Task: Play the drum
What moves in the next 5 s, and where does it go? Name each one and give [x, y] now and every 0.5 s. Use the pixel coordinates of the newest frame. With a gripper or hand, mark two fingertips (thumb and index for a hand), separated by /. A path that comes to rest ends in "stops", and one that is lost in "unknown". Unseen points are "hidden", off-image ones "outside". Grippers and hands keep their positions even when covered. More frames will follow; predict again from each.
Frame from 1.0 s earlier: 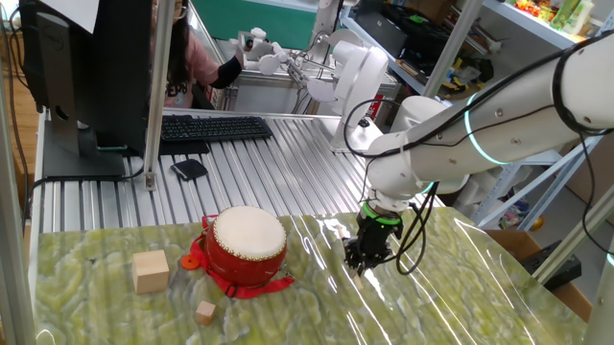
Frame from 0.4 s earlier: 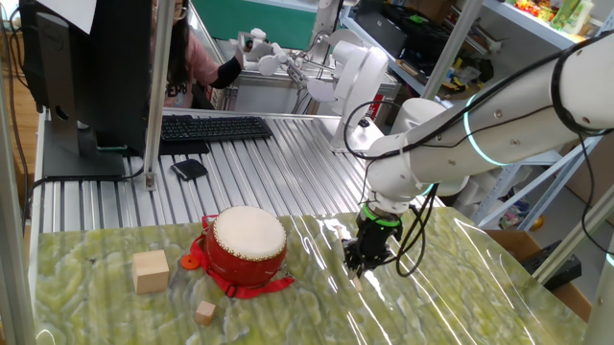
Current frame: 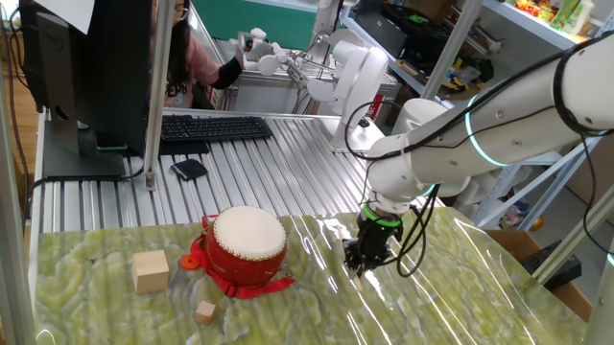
operator's hand: [242, 41]/[251, 40] [243, 31]/[252, 30] [243, 26]/[253, 25] [244, 23]/[253, 22] [242, 24]/[252, 23] [241, 27]/[250, 26] [240, 28]/[250, 27] [240, 30]/[249, 29] [240, 31]/[249, 30] [240, 31]/[249, 30] [242, 25]/[251, 24]

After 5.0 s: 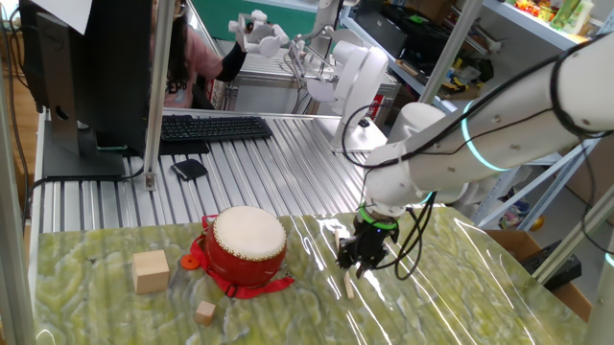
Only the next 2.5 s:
operator's hand: [242, 25]/[251, 24] [244, 15]/[253, 14] [245, 10]/[255, 9] [248, 9]/[258, 8] [252, 9]/[261, 8] [255, 9]/[265, 8]
gripper: [344, 277]/[358, 277] [360, 266]/[362, 265] [372, 270]/[372, 270] [386, 284]/[386, 284] [398, 292]/[398, 292] [405, 291]/[405, 291]

